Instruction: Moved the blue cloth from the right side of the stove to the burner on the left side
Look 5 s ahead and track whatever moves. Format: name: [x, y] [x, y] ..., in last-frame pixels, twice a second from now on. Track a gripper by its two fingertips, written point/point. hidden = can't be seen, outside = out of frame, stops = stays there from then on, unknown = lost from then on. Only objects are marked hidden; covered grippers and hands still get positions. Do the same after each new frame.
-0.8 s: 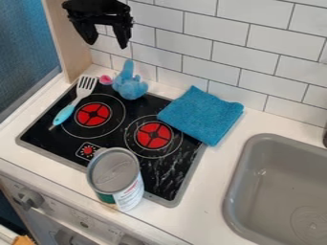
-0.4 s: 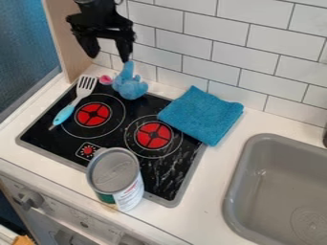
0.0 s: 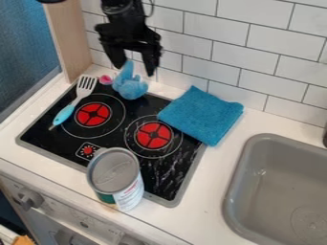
blue cloth: [201, 115] [201, 115] [201, 115] [201, 116] [197, 120] [183, 128] [161, 134] [125, 122] [97, 113] [94, 111] [93, 105]
blue and pink plush toy: [127, 83] [127, 83] [127, 83] [127, 83] [127, 83] [127, 83] [127, 83] [120, 80] [114, 78] stops
white spatula with blue handle: [76, 100] [76, 100] [76, 100] [76, 100] [76, 100] [76, 100] [76, 100] [75, 100] [69, 99] stops
black robot gripper: [119, 68]/[150, 76] [153, 82]/[181, 93] [166, 98]/[192, 111] [172, 111]/[195, 126] [166, 117]/[190, 134] [151, 128]/[174, 145] [128, 137]/[153, 153] [93, 129]/[119, 142] [64, 123]/[93, 133] [67, 109]/[97, 116] [67, 84]/[99, 91]

